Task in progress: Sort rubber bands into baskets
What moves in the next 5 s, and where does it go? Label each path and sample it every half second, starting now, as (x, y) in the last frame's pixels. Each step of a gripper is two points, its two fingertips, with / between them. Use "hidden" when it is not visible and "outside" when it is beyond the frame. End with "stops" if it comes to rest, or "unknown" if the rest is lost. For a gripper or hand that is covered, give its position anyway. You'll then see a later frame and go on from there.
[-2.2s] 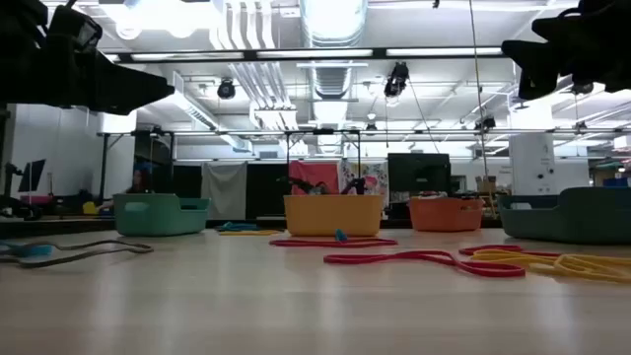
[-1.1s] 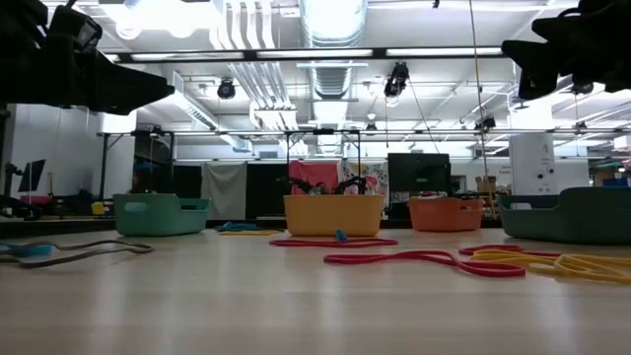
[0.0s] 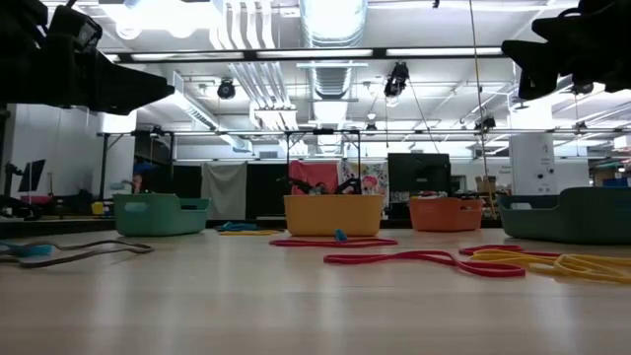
robot's left gripper: (174, 90)/(166, 84) (174, 90)/(166, 84) (173, 82)/(172, 82) (174, 85)/(171, 76) (174, 67)/(157, 36) (197, 110)/(192, 93) (231, 105)/(231, 89) (235, 113)/(239, 100) (220, 112)/(224, 104) (204, 92)/(207, 87) (200, 89)/(203, 84)
robot's right gripper: (529, 42)/(503, 58) (526, 31)/(502, 55) (496, 1)/(479, 33) (456, 67)/(458, 88) (442, 138)/(442, 147) (442, 173)/(442, 177) (412, 175)/(413, 178) (385, 156)/(395, 166) (348, 165)/(366, 171) (336, 207)/(362, 212) (334, 237)/(359, 238)

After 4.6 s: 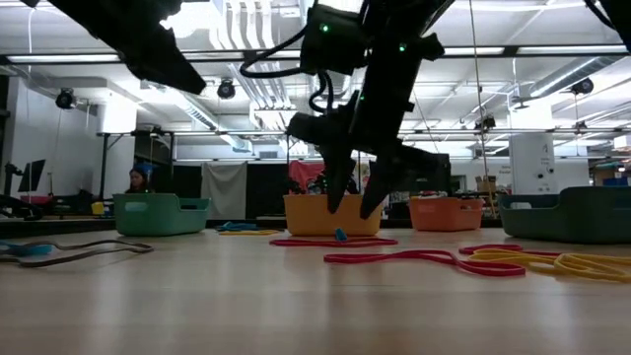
small blue rubber band: (340, 236) (340, 236) (340, 236) (339, 235) (337, 235) (335, 235) (337, 237) (323, 227) (414, 184) (505, 141) (543, 180)
robot's left gripper: (201, 91)/(204, 86) (200, 90)/(203, 85) (199, 99)/(203, 95) (198, 102)/(202, 96) (198, 103)/(202, 96) (197, 104)/(201, 97) (197, 104)/(201, 98) (196, 105)/(201, 98) (196, 105)/(201, 99) (197, 105)/(202, 98) (203, 98)/(209, 88)
robot's right gripper: (337, 213)/(363, 217) (336, 238)/(358, 238) (347, 239)/(347, 239) (353, 183)/(353, 183) (353, 171)/(353, 171) (335, 222)/(350, 222) (333, 242)/(346, 241) (332, 216)/(332, 216) (392, 146)/(392, 146) (524, 127)/(524, 127) (576, 172)/(576, 172)

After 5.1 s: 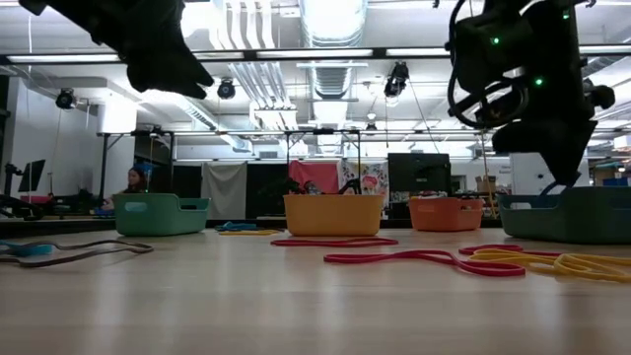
robot's left gripper: (206, 94)/(212, 84) (209, 91)/(216, 78) (242, 93)/(248, 73) (260, 73)/(259, 48) (279, 151)/(278, 153) (287, 211)/(288, 221) (292, 222)/(291, 232) (293, 228)/(290, 236) (292, 239)/(289, 246) (291, 250)/(290, 254) (293, 233)/(293, 233)
robot's right gripper: (569, 181)/(569, 181) (548, 185)/(552, 181) (476, 171)/(483, 167) (469, 136)/(470, 138) (468, 113)/(468, 114) (458, 110)/(459, 109) (455, 92)/(455, 93) (455, 86)/(455, 88) (452, 87)/(452, 89) stops

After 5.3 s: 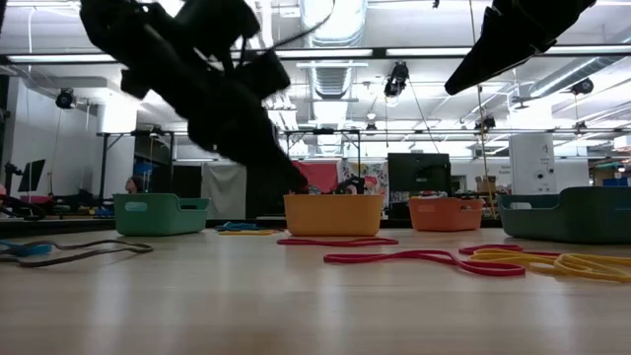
red rubber band: (337, 242) (337, 242) (337, 242) (337, 241) (324, 205) (310, 169) (230, 150) (190, 166) (173, 180) (160, 192) (164, 200)
robot's left gripper: (305, 178)/(305, 178) (301, 200)/(301, 200) (313, 237)/(310, 245) (314, 264)/(313, 267) (321, 221)/(321, 221) (318, 147)/(318, 147) (248, 112)/(248, 112) (192, 141)/(192, 141) (169, 162)/(169, 162) (166, 177)/(166, 177) (168, 189)/(168, 189)

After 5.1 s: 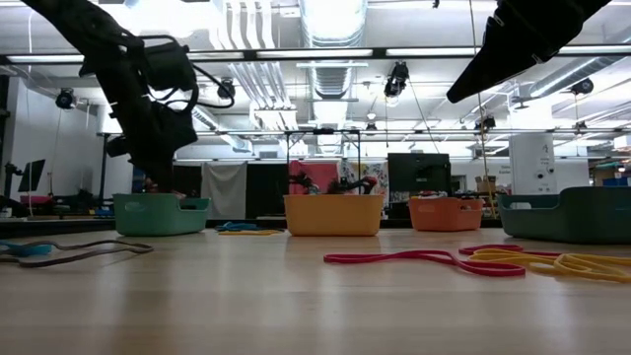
robot's left gripper: (170, 189)/(170, 189) (171, 185)/(177, 185) (215, 113)/(218, 109) (209, 67)/(211, 62) (217, 75)/(219, 71) (228, 56)/(226, 53) (239, 57)/(237, 53) (240, 56)/(238, 52) (241, 60)/(241, 57) stops
robot's right gripper: (450, 98)/(451, 98) (450, 98)/(451, 99) (444, 100)/(447, 102) (437, 92)/(441, 96) (442, 95)/(445, 101) (442, 96)/(444, 100) (445, 110)/(445, 115) (500, 123)/(492, 134) outside outside outside/(619, 264)

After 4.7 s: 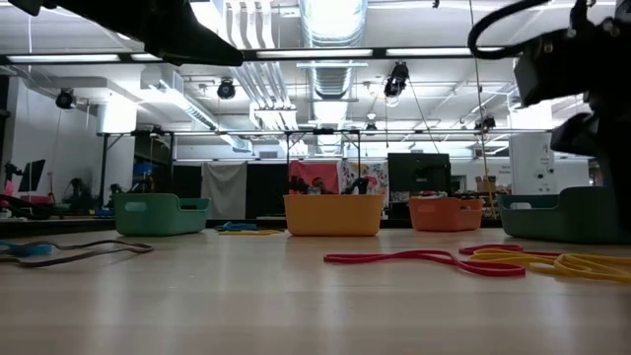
yellow rubber band: (595, 268) (594, 267) (594, 255) (557, 205) (467, 125) (428, 107) (425, 128) (444, 156) (444, 171) (445, 181) (448, 188)
robot's left gripper: (242, 61)/(242, 59) (242, 61)/(242, 59) (242, 61)/(242, 60) (242, 61)/(242, 60) (242, 61)/(242, 60) (251, 38)/(250, 39) outside outside outside outside (268, 6)/(269, 5)
robot's right gripper: outside outside/(613, 280) (616, 290)/(615, 290) (515, 142)/(515, 142) (434, 38)/(434, 38) (394, 58)/(394, 58) (396, 87)/(396, 87) (436, 118)/(436, 118) (446, 131)/(446, 131) (441, 156)/(441, 156) (439, 163)/(439, 163)

